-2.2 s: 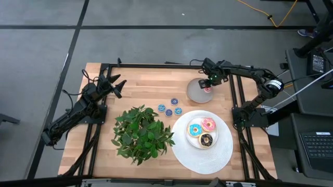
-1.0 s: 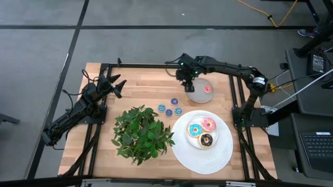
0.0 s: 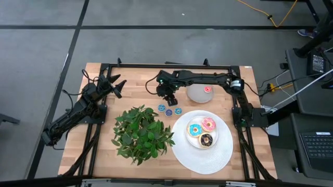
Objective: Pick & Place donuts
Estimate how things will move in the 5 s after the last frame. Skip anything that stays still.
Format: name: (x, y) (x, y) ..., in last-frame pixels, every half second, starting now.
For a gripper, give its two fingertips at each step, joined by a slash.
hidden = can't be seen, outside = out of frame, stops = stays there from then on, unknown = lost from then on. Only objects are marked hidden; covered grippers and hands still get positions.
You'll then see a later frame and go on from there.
small blue donut: (161, 108) (161, 108) (161, 108) (161, 108) (161, 108) (161, 108) (160, 99) (162, 94) (167, 92) (174, 92) hidden
robot's right gripper: (163, 99)/(162, 94) (162, 103)/(160, 99) (161, 106)/(159, 102) (161, 109)/(159, 104) (160, 107)/(160, 107) (161, 106)/(161, 105) (160, 98)/(160, 98) (162, 93)/(162, 93) (168, 90)/(168, 90) (174, 89)/(174, 89) (182, 90)/(183, 89)

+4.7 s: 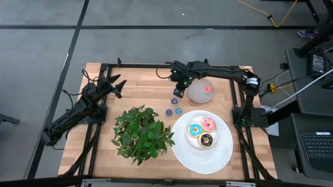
small blue donut: (176, 91) hidden hidden hidden hidden hidden (199, 85) stops
robot's right gripper: (177, 89)/(177, 89) (186, 89)/(186, 88) (194, 85)/(194, 85) (199, 82)/(199, 82) (201, 83)/(201, 83) (200, 84)/(203, 83) (199, 84)/(203, 81) (199, 80)/(200, 76) (202, 77)/(202, 72) (191, 85)/(190, 79) (179, 93)/(177, 88)

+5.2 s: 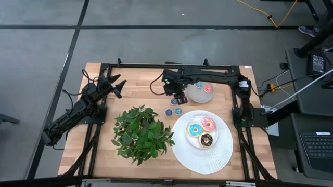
small purple donut: (169, 113) (169, 113) (169, 113) (169, 113) (168, 112) (168, 107) (172, 102) (176, 96) (178, 91) hidden hidden
robot's right gripper: (175, 96)/(173, 91) (170, 106)/(168, 101) (170, 111)/(168, 107) (169, 113)/(167, 109) (168, 111)/(168, 111) (168, 106)/(167, 105) (167, 99)/(167, 99) (170, 92)/(170, 92) (184, 90)/(184, 90) (192, 90)/(192, 90) (194, 88)/(194, 88)

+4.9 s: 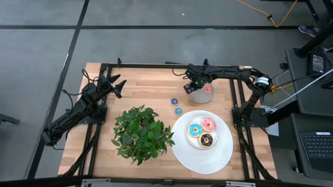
robot's right gripper: (194, 88)/(194, 88) (194, 89)/(194, 89) (193, 90)/(195, 89) (191, 87)/(194, 85) (190, 86)/(193, 82) (182, 87)/(185, 83) (179, 95)/(182, 90) (175, 99)/(178, 94) (174, 100)/(177, 96) (174, 102)/(177, 98) (176, 101)/(176, 99)

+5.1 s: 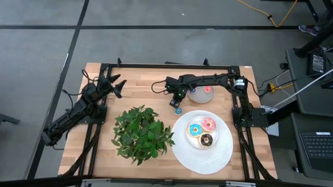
small purple donut: (175, 101) (173, 97) (172, 95) hidden hidden hidden hidden (206, 97) stops
robot's right gripper: (176, 100)/(177, 99) (174, 96)/(175, 95) (172, 93)/(172, 92) (176, 93)/(176, 93) (188, 95)/(189, 95) (200, 96)/(200, 95) (206, 95)/(207, 95) (206, 96)/(207, 95) (205, 96)/(208, 94) (204, 93)/(208, 90) (196, 91)/(200, 86)

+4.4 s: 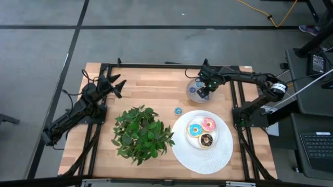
robot's right gripper: (204, 94)/(208, 91) (199, 91)/(203, 87) (193, 95)/(197, 89) (185, 101)/(189, 95) (182, 106)/(186, 100) (179, 108)/(184, 103) (177, 111)/(182, 106) (177, 112)/(181, 107) (176, 114)/(181, 109) (177, 114)/(181, 109) (179, 112)/(183, 106)

